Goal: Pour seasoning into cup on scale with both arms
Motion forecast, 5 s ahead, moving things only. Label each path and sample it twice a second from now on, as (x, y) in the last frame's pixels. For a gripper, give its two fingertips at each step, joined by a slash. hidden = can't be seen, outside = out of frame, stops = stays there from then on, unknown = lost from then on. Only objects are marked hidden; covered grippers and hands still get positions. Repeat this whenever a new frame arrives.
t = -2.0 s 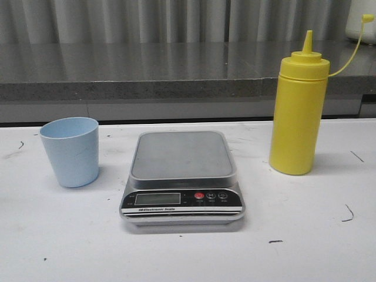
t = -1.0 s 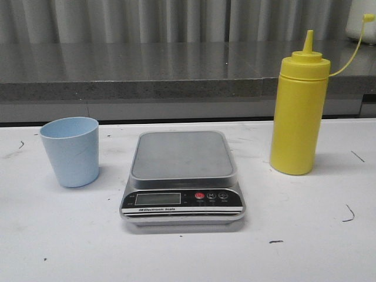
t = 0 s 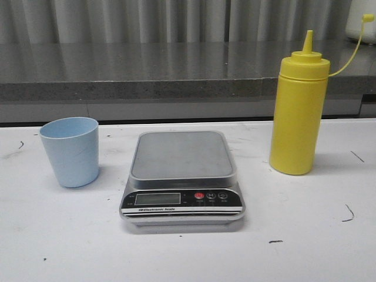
light blue cup: (71, 152) (71, 152) (71, 152) (71, 152) (71, 152) (71, 152) (71, 151) (70, 151) (95, 103) (161, 90) (180, 114)
robot's left gripper: outside outside outside outside outside/(25, 86) (30, 130)/(63, 132) (37, 133)/(60, 135) (47, 135)/(49, 135) (66, 82)/(67, 82) (145, 61)/(146, 61) (160, 98)/(161, 98)

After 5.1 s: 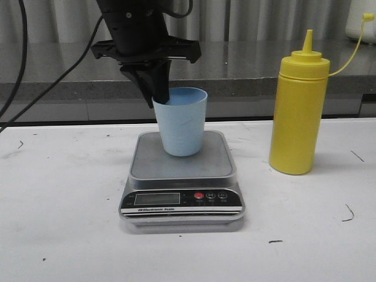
yellow squeeze bottle: (299, 110) (299, 110) (299, 110) (299, 110) (299, 110) (299, 110) (299, 110) (299, 110) (299, 110) (300, 111) (300, 99)
robot's left gripper: (161, 102)/(162, 102) (149, 97)/(172, 100) outside outside stops
robot's right gripper: outside outside outside outside outside outside outside (315, 116)/(357, 112) (296, 117)/(336, 115) (278, 113)/(314, 113) (281, 111)/(313, 110)

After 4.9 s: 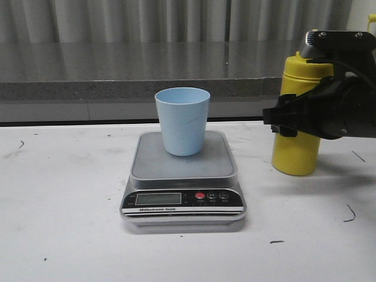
yellow squeeze bottle: (303, 111) (292, 62) (283, 57) (274, 65) (275, 29) (273, 24) (298, 75) (308, 38) (320, 49) (327, 77) (325, 101)
robot's right gripper: (279, 113)/(311, 112) (274, 74)/(305, 66) (264, 46)/(283, 26) (276, 83)/(272, 54) (279, 45)/(266, 15) (278, 41)/(264, 11) (285, 98)/(292, 71) (285, 45)/(316, 31) (313, 64)/(346, 57) (299, 86)/(330, 82) (298, 106)/(327, 104)

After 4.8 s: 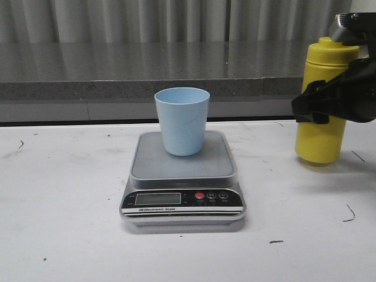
yellow squeeze bottle: (327, 98) (323, 104) (321, 107) stops
robot's right gripper: (302, 102)/(332, 99) (295, 108)/(327, 105) (308, 122)/(343, 118) (346, 164)/outside outside outside stops

